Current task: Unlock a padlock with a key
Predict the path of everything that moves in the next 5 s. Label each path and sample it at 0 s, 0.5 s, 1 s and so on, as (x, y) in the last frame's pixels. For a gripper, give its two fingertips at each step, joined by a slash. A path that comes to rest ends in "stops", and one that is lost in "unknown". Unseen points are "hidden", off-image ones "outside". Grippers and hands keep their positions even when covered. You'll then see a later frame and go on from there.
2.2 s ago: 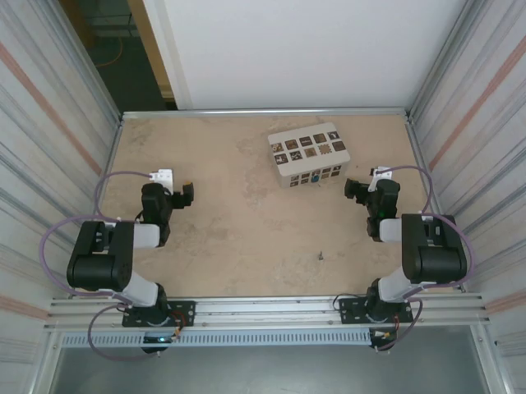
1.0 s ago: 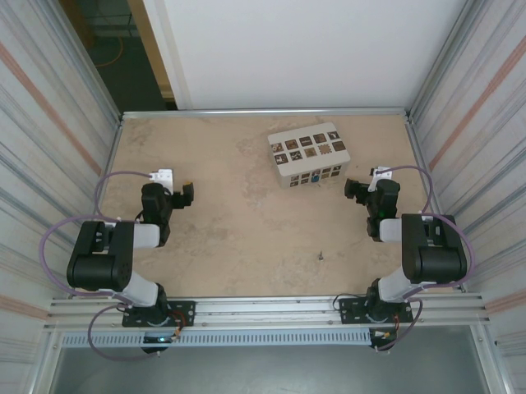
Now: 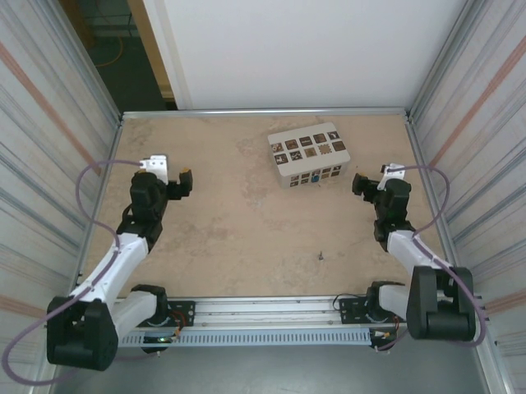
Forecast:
white box with picture tiles: (309, 154) (309, 154) (309, 154) (309, 154) (306, 154) (298, 162) (283, 175) (275, 182) stops
small blue padlock: (315, 178) (315, 178) (315, 178) (314, 178) (312, 178) (301, 186) (279, 201) (267, 207) stops
robot's left gripper: (149, 169)/(181, 168) (172, 183)/(200, 178) (227, 178)/(252, 175) (258, 164)/(281, 159) (274, 160)/(294, 155) (266, 164)/(286, 159) (246, 175)/(268, 170) (236, 173)/(258, 167) (217, 169)/(240, 164) (218, 202)/(239, 201) (218, 205)/(239, 204)
robot's right gripper: (364, 173)/(394, 179) (369, 174)/(397, 183) (355, 160)/(377, 171) (342, 149)/(362, 159) (328, 148)/(347, 156) (318, 160)/(338, 166) (297, 189)/(317, 190) (285, 204)/(308, 204) (306, 207)/(329, 207) (318, 237)/(334, 240) (321, 248)/(330, 251)

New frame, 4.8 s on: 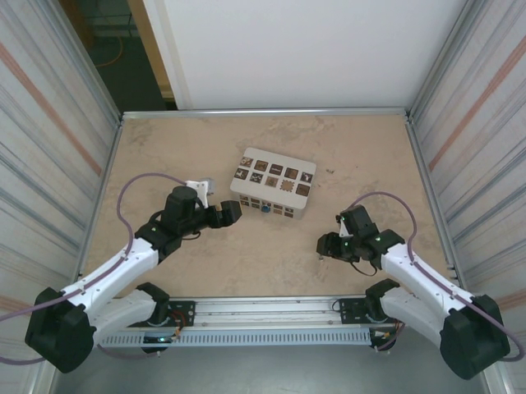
small metal key: (321, 256) (321, 256) (321, 256) hidden hidden hidden hidden (285, 216) (268, 204) (263, 203) (261, 203)
robot's left gripper: (218, 205)/(239, 203) (217, 206)/(238, 204) (217, 206)/(239, 204) (217, 206)/(239, 204) (216, 208)/(237, 206) (215, 209)/(237, 207) (217, 205)/(237, 205) (229, 187)/(237, 189) (251, 184)/(255, 188) (261, 190)/(264, 194) (263, 194)/(264, 196)
robot's right gripper: (319, 246)/(331, 249) (321, 251)/(329, 253) (321, 252)/(328, 253) (320, 254)/(326, 256) (320, 255)/(325, 256) (313, 252)/(314, 252) (308, 239)/(308, 239) (287, 211)/(287, 211) (271, 202)/(272, 201) (265, 201)/(265, 201) (264, 202)/(264, 201)

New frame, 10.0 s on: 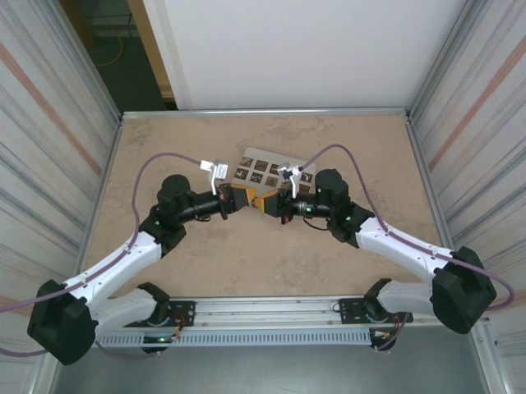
small metal key: (254, 199) (258, 200) (275, 194) (281, 189) (283, 189) (279, 191) (275, 192) stops
robot's left gripper: (254, 187)/(254, 187) (251, 189)/(253, 191) (235, 192)/(247, 199) (231, 215)/(247, 220) (237, 211)/(253, 215) (238, 211)/(255, 215) (240, 207)/(254, 211) (247, 204)/(260, 209) (252, 203)/(263, 206) (256, 203)/(265, 206) (256, 203)/(263, 205)
robot's right gripper: (256, 199)/(256, 198) (261, 200)/(261, 199) (279, 194)/(279, 193) (288, 192)/(288, 192) (286, 192)/(287, 192) (280, 194)/(280, 194) (277, 195)/(277, 195) stops

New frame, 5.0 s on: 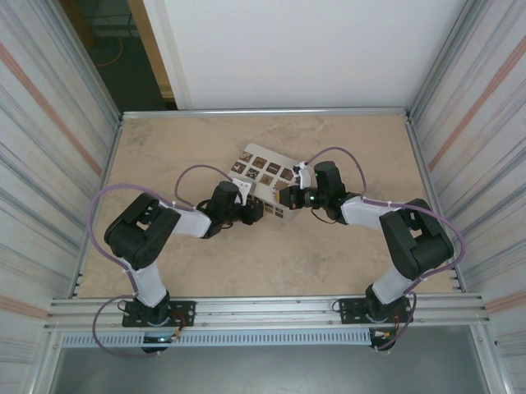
small metal key: (274, 192) (274, 195) (281, 213) (279, 229) (277, 222) (275, 219) (275, 215) (275, 214) stops
robot's right gripper: (276, 195)/(276, 195) (276, 196)/(276, 196) (284, 212)/(284, 212) (280, 232)/(280, 232) (277, 225)/(278, 225) (276, 224)/(276, 224) (276, 219)/(276, 219) (274, 217)/(275, 217) stops

